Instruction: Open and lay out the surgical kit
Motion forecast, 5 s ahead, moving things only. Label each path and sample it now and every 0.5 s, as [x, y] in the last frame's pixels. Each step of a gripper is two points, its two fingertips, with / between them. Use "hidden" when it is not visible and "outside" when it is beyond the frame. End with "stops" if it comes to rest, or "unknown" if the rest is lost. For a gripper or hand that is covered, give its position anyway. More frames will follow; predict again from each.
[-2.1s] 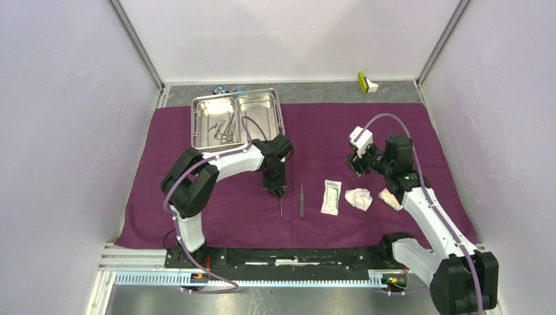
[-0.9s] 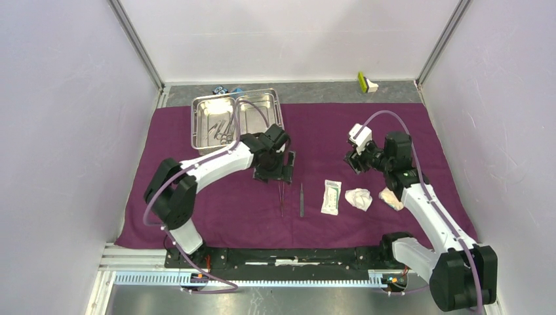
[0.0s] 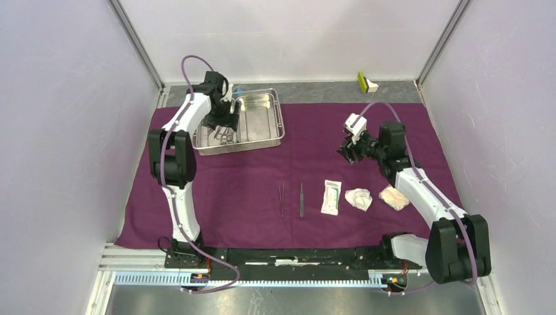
thin metal tweezers: [214, 126] [214, 126] [214, 126] [214, 126] [215, 124] [216, 121] [218, 123] [257, 137] [283, 157] stops
robot's left gripper: [217, 129]/[236, 130] [213, 122]/[224, 125] [215, 129]/[222, 131] [214, 127]/[223, 129] [213, 125]/[224, 127] [214, 116]/[216, 117] [221, 123]/[221, 123] [264, 137]/[264, 137] [281, 162]/[281, 162] stops
robot's right gripper: [337, 149]/[345, 138] [336, 154]/[344, 143] [336, 156]/[344, 145] [336, 156]/[344, 145] [336, 156]/[344, 145] [336, 156]/[343, 145] [332, 154]/[339, 144] [303, 145]/[307, 132] [294, 157]/[295, 145] [293, 165]/[293, 155] [292, 164]/[291, 157]

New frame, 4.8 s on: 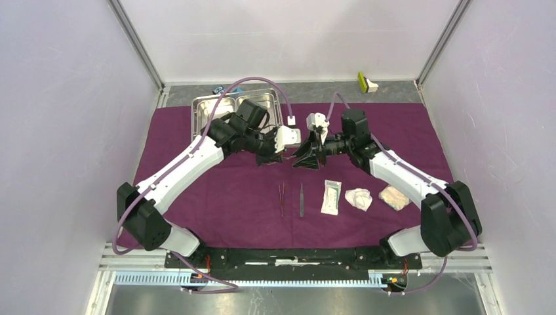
thin metal tweezers: [285, 159] [286, 160] [286, 160] [286, 160] [286, 159] [292, 148] [300, 125] [297, 121] [298, 123] stops
robot's left gripper: [283, 161]/[283, 161] [283, 163]/[283, 163] [283, 163]/[283, 163] [283, 163]/[283, 163] [283, 163]/[283, 163] [263, 121]/[273, 132] [277, 127]/[285, 116] [303, 127]/[306, 111] [307, 125]/[308, 117] [308, 123]/[309, 120] [304, 123]/[304, 121]
robot's right gripper: [292, 165]/[291, 157] [292, 163]/[291, 157] [291, 163]/[291, 158] [291, 162]/[291, 159] [291, 159]/[291, 159] [297, 146]/[297, 146] [308, 117]/[308, 117] [307, 124]/[307, 124] [306, 126]/[306, 126] [305, 127]/[305, 127] [298, 137]/[299, 135]

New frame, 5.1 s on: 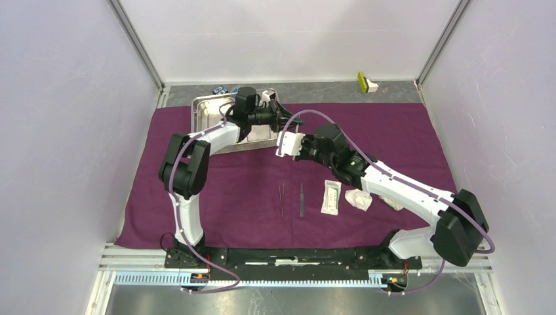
thin metal tweezers: [296, 128] [285, 136] [274, 162] [270, 179] [270, 182] [270, 184] [269, 182] [265, 167] [278, 162] [293, 164] [295, 164]
robot's left gripper: [304, 123]/[304, 122] [295, 129]/[295, 129] [270, 156]/[273, 156] [259, 174]/[263, 176] [262, 177]/[268, 182] [263, 185]/[267, 190] [265, 188]/[266, 189] [266, 168]/[266, 168] [268, 164]/[268, 164] [275, 165]/[275, 165] [274, 165]/[274, 165]
robot's right gripper: [298, 139]/[298, 137] [306, 137]/[309, 131] [318, 140]/[321, 134] [328, 150]/[332, 143] [321, 154]/[325, 147] [323, 158]/[327, 151] [323, 158]/[327, 151] [316, 153]/[321, 144] [297, 155]/[301, 146] [288, 164]/[290, 158] [287, 164]/[288, 160]

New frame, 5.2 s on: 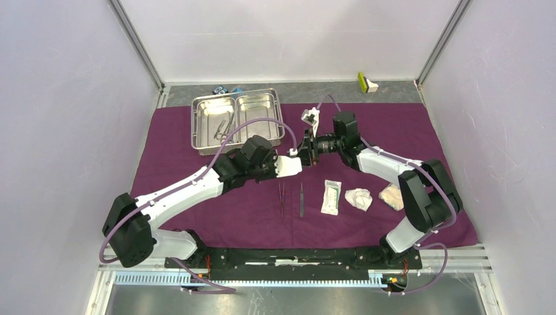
thin metal tweezers: [295, 164] [295, 164] [293, 155] [295, 136] [300, 121] [297, 124] [302, 127] [303, 128] [303, 130] [288, 149] [267, 177]
robot's left gripper: [273, 166]/[273, 166] [273, 166]/[273, 166] [273, 163]/[273, 166] [254, 125]/[269, 137] [283, 129]/[293, 120] [298, 128]/[303, 115] [305, 127]/[307, 119] [307, 125]/[308, 123] [307, 125]/[307, 125] [288, 132]/[288, 132] [270, 166]/[270, 166]
robot's right gripper: [287, 163]/[288, 159] [288, 164]/[289, 162] [288, 159]/[288, 159] [303, 130]/[303, 130] [307, 126]/[307, 126] [307, 127]/[307, 127] [306, 132]/[306, 132] [306, 132]/[306, 132] [301, 140]/[305, 132] [312, 145]/[322, 126] [321, 154]/[332, 136]

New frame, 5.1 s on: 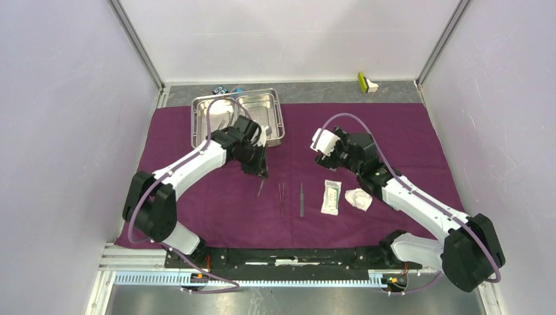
thin metal tweezers: [262, 183] [261, 196] [269, 197] [272, 198] [273, 199] [273, 201] [274, 203] stops
robot's left gripper: [266, 176]/[266, 176] [263, 192]/[263, 192] [272, 194]/[272, 194] [275, 194]/[275, 194] [275, 197]/[275, 197] [275, 198]/[275, 198] stops
robot's right gripper: [323, 153]/[334, 135] [336, 153]/[349, 137] [340, 152]/[354, 136] stops

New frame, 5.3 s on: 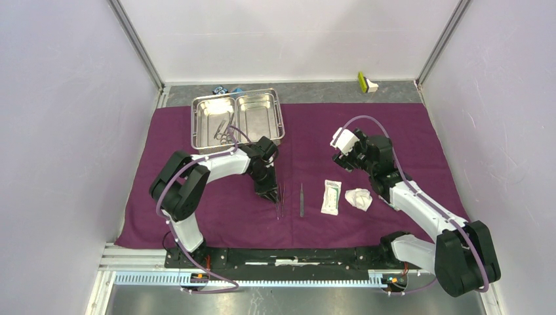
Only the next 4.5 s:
robot's left gripper: [275, 201]/[278, 200] [275, 201]/[278, 200] [273, 200]/[276, 200] [273, 199]/[276, 198] [270, 196]/[279, 194] [246, 157]/[267, 149] [220, 126]/[243, 124] [217, 119]/[232, 122] [214, 125]/[224, 127] [216, 128]/[221, 129]
robot's right gripper: [340, 154]/[353, 138] [340, 155]/[353, 139] [340, 155]/[353, 139] [340, 155]/[353, 139] [340, 155]/[353, 139] [339, 153]/[353, 137] [338, 144]/[357, 126] [345, 142]/[365, 126] [347, 146]/[366, 130] [346, 148]/[365, 131]

